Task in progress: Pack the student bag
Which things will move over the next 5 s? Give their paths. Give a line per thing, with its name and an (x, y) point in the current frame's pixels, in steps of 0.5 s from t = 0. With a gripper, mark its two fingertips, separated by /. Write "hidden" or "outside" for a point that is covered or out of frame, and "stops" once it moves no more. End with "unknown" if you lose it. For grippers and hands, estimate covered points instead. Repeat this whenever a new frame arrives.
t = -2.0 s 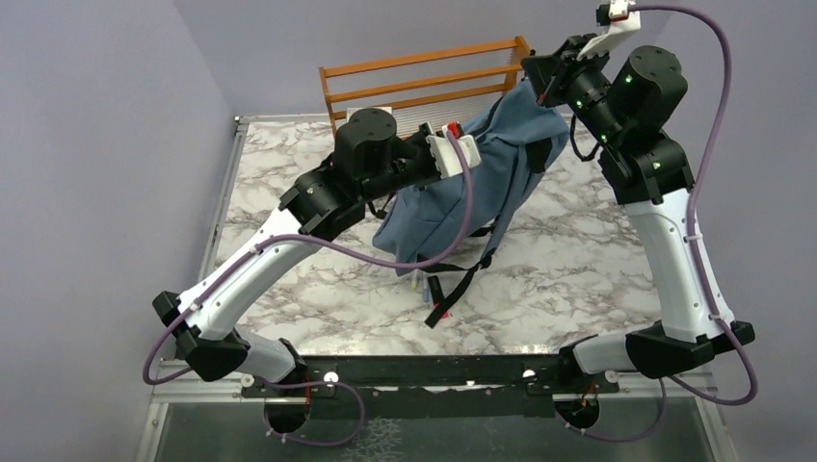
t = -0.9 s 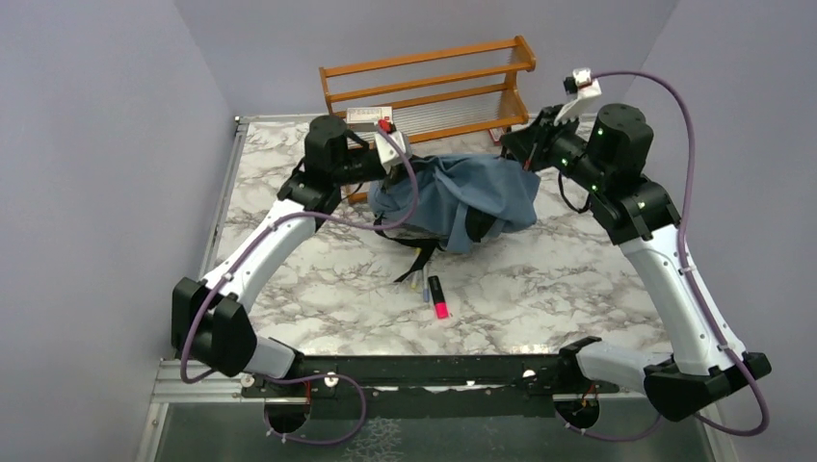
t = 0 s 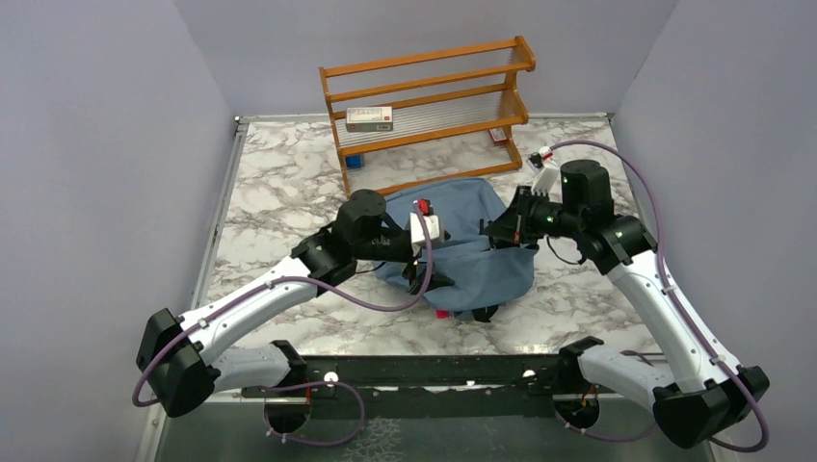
blue backpack: (457, 245) (457, 246) (454, 246) (449, 248) (443, 251) (441, 249) (434, 250) (433, 255) stops
robot's left gripper: (451, 237)/(455, 280) (478, 250)/(481, 280) (479, 271)/(479, 272) (463, 276)/(463, 277) (439, 282)/(439, 282) (440, 263)/(446, 298) (485, 257)/(493, 287) (492, 288)/(492, 290) (481, 323)/(481, 323) stops
robot's right gripper: (487, 229)/(487, 229) (492, 231)/(492, 231) (511, 237)/(511, 237) (529, 232)/(529, 232) (512, 226)/(512, 226) (496, 216)/(496, 216) (493, 222)/(493, 222) (499, 238)/(499, 238) (505, 258)/(505, 258) (508, 238)/(508, 238) (502, 234)/(502, 234)

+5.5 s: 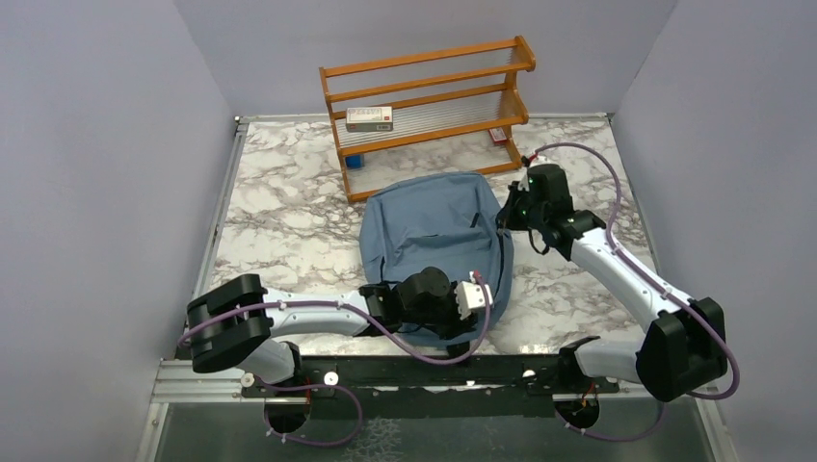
robot's left gripper: (473, 314)/(477, 328) (450, 256)/(465, 285) (391, 226)/(424, 235) (375, 242)/(409, 242) (371, 251)/(404, 251) (371, 256)/(403, 255) (370, 257)/(402, 256) (370, 256)/(402, 255) (370, 256)/(402, 255) (371, 257)/(402, 257) (373, 263)/(404, 264)
robot's right gripper: (502, 214)/(502, 214) (509, 196)/(520, 197) (499, 207)/(518, 209) (472, 214)/(486, 215) (470, 214)/(481, 215) (476, 213)/(476, 213) (471, 202)/(471, 202) (472, 203)/(484, 204) (470, 214)/(478, 215) (472, 213)/(472, 213) (452, 214)/(452, 214)

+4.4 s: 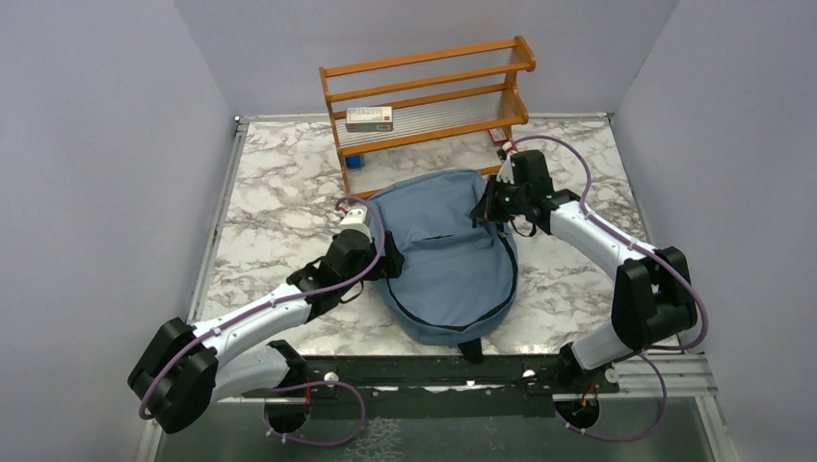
robot's left gripper: (371, 257)/(402, 256) (373, 261)/(404, 263) (374, 263)/(404, 265) (373, 264)/(400, 267) (373, 265)/(400, 268) (370, 264)/(400, 267) (371, 236)/(403, 239) (377, 187)/(409, 194) (415, 201)/(434, 229) (430, 216)/(442, 247) (423, 189)/(440, 220)
robot's right gripper: (473, 214)/(473, 214) (458, 212)/(458, 212) (427, 227)/(427, 227) (401, 236)/(401, 236) (380, 242)/(380, 242) (379, 228)/(386, 224) (431, 204)/(452, 200) (476, 243)/(506, 252) (499, 275)/(527, 289) (493, 280)/(522, 293) (491, 280)/(519, 293)

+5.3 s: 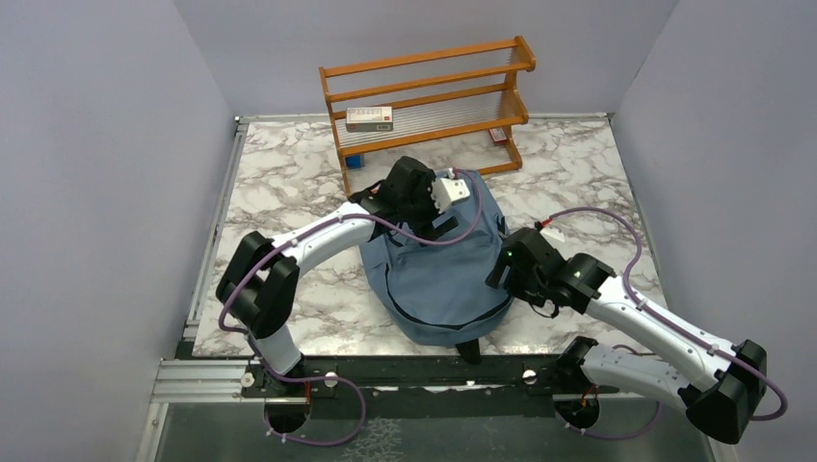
blue backpack: (438, 258) (438, 258) (439, 256) (439, 255) (441, 253) (446, 233) (422, 219) (373, 219) (341, 239) (339, 254) (327, 252)
robot's left gripper: (429, 202)/(442, 233) (434, 214)/(444, 245) (438, 216)/(441, 224) (437, 212)/(438, 214) (438, 204)/(438, 204) (436, 162)/(436, 162) (413, 138)/(413, 138) (348, 139)/(348, 139) (295, 174)/(295, 174) (303, 211)/(303, 211) (277, 197)/(277, 197)
robot's right gripper: (489, 279)/(517, 292) (487, 280)/(515, 292) (488, 282)/(515, 294) (493, 286)/(520, 303) (501, 291)/(501, 292) (508, 228)/(508, 228) (494, 180)/(494, 180) (433, 162)/(434, 162) (369, 163)/(369, 163) (364, 194)/(365, 194) (356, 199)/(357, 198)

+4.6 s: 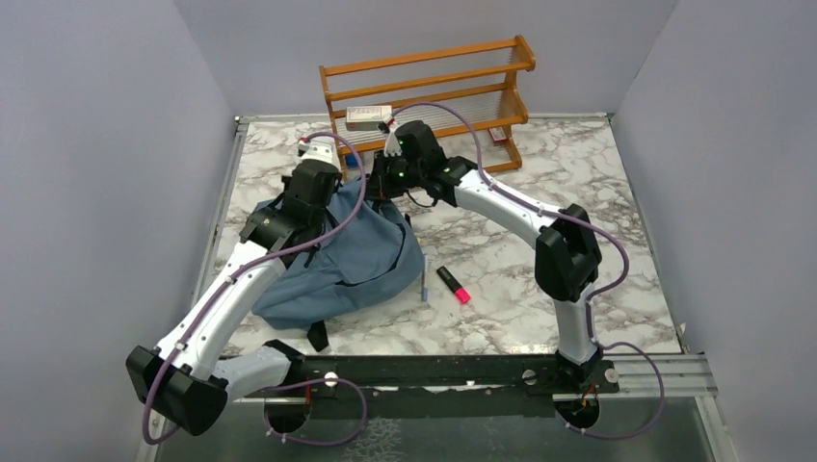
blue backpack: (336, 254) (324, 252) (315, 250) stops
white pen with yellow ends: hidden hidden (411, 259) (411, 259) (411, 259) (414, 259) (419, 260) (423, 260) (423, 260) (427, 260) (438, 259)
pale blue pen: (425, 277) (425, 277) (425, 277) (425, 277) (425, 277) (425, 277) (428, 278) (431, 278) (431, 278) (435, 278) (443, 276)
robot's right gripper: (362, 196)/(362, 196) (363, 200)/(373, 197) (406, 206)/(421, 204) (411, 239)/(424, 241) (408, 256)/(418, 257) (413, 252)/(418, 252) (422, 249)/(422, 249) (417, 225)/(420, 225) (417, 245)/(425, 244) (419, 245)/(424, 244) (432, 240)/(435, 239)

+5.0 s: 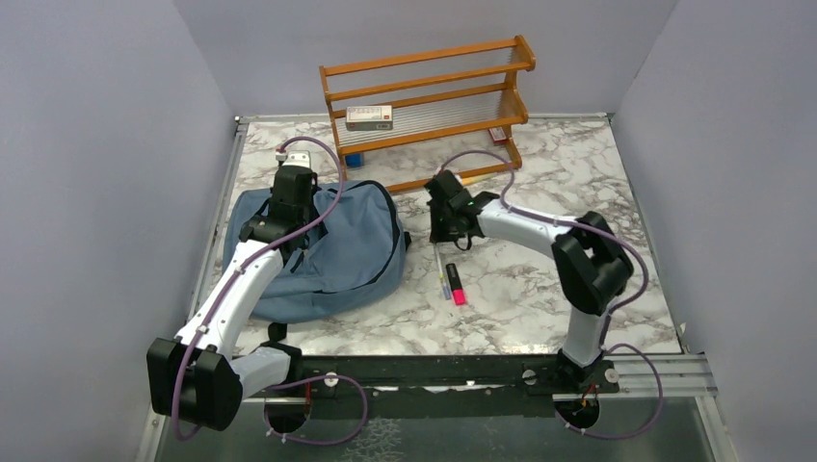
white pen with yellow ends: (438, 259) (401, 202) (354, 212) (316, 222) (313, 227) (310, 232) stops
robot's right gripper: (433, 239)/(435, 239) (400, 182)/(402, 182) (340, 191)/(342, 192) (321, 203)/(324, 204) (307, 219)/(309, 219) (302, 232)/(311, 230) (339, 227)/(350, 224) (410, 228)/(424, 227) (431, 253)/(440, 252) (433, 267)/(442, 265) (435, 273)/(443, 271)

